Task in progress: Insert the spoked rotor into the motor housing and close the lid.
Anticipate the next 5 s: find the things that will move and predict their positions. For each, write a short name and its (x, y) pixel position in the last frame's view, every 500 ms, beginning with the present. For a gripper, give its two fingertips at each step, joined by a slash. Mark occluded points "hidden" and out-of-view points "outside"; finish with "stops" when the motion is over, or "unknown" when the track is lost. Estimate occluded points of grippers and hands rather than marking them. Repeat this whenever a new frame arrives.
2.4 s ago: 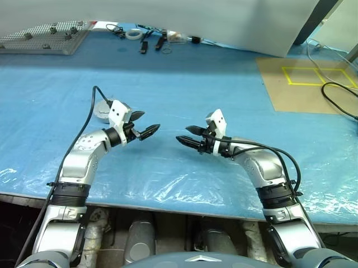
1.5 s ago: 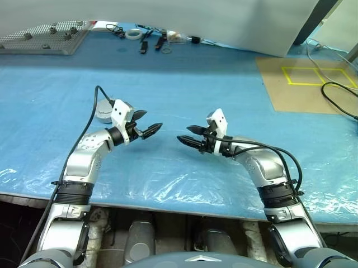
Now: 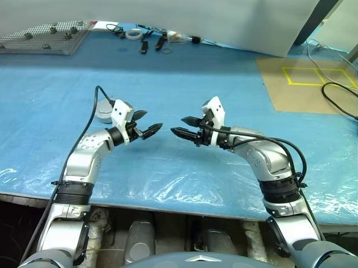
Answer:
right gripper: (181, 119)/(171, 129) (185, 122)/(175, 131) (187, 123)/(177, 133) (188, 123)/(178, 132) (189, 123)/(179, 132) (189, 122)/(178, 130) (185, 121)/(175, 130) stops

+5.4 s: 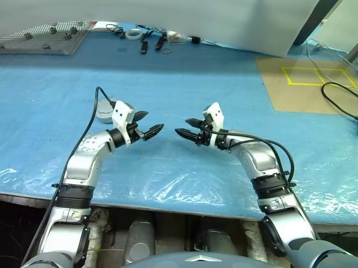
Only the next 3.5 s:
left gripper: (149, 112)/(164, 124) (150, 113)/(163, 123) (152, 114)/(162, 122) (155, 117)/(160, 121) (155, 117)/(157, 118) (152, 110)/(164, 118) (157, 111)/(164, 117) (152, 108)/(167, 117)
right gripper: (185, 121)/(175, 130) (185, 120)/(176, 128) (186, 120)/(178, 126) (183, 122)/(180, 124) (181, 125)/(179, 126) (185, 119)/(175, 127) (183, 119)/(177, 124) (187, 115)/(176, 123)

